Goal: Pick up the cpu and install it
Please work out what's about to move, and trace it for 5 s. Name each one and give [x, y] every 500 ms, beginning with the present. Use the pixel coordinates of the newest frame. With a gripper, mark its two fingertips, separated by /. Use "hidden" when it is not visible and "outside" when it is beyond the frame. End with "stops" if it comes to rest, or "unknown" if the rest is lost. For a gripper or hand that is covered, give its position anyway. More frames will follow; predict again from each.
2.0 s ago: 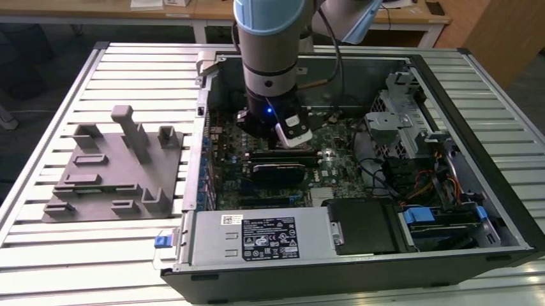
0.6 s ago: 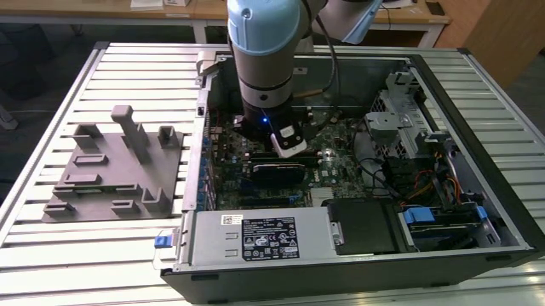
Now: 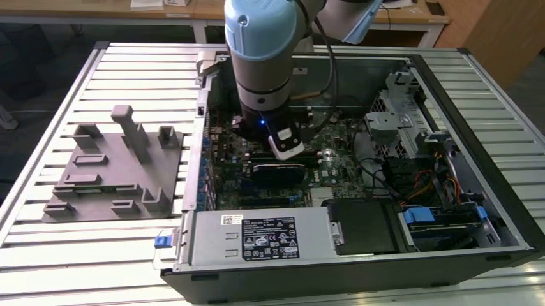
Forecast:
gripper: [267, 150]/[267, 150] [267, 150]/[267, 150] [267, 150]/[267, 150] [267, 150]/[267, 150] [267, 149]/[267, 149] [267, 144]/[267, 144] [268, 139]/[268, 139] [269, 135]/[269, 135] [274, 135]/[273, 135] [277, 135]/[277, 135] [278, 136]/[277, 136]

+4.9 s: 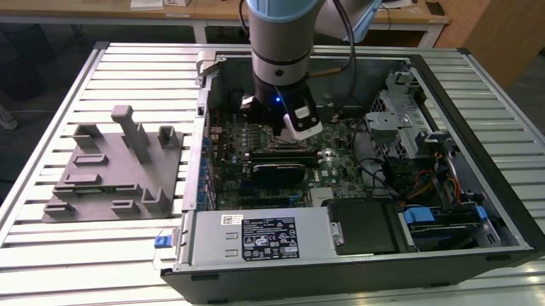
gripper: [278, 136]/[277, 136] [279, 138]/[278, 138] [280, 139]/[280, 139] [280, 141]/[280, 141] [280, 141]/[280, 141] [280, 142]/[280, 142] [279, 144]/[279, 144] [276, 146]/[276, 146] [276, 149]/[276, 149] stops

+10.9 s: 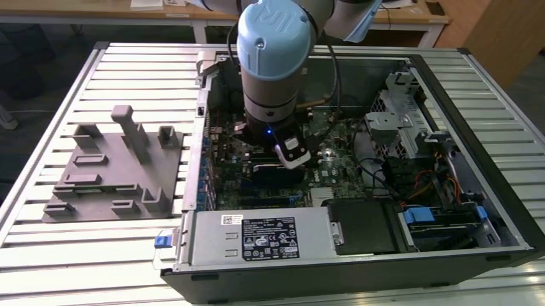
gripper: [268, 153]/[268, 153] [268, 153]/[268, 153] [268, 153]/[268, 153] [268, 151]/[268, 151] [268, 147]/[268, 147] [269, 142]/[268, 142] [269, 138]/[269, 138] [269, 139]/[269, 139] [270, 143]/[270, 143] [274, 143]/[274, 143] [276, 140]/[275, 140]

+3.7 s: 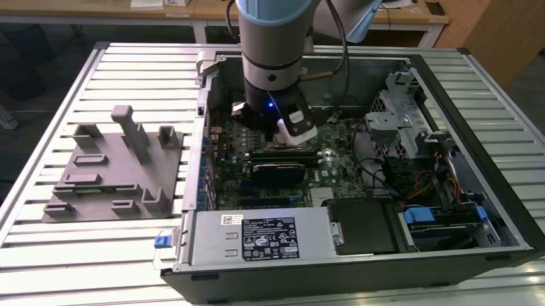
gripper: [270, 141]/[269, 141] [272, 143]/[271, 143] [275, 143]/[275, 142] [276, 139]/[276, 139] [280, 137]/[280, 137] [284, 136]/[284, 136] [289, 135]/[288, 135] [292, 133]/[291, 133] stops

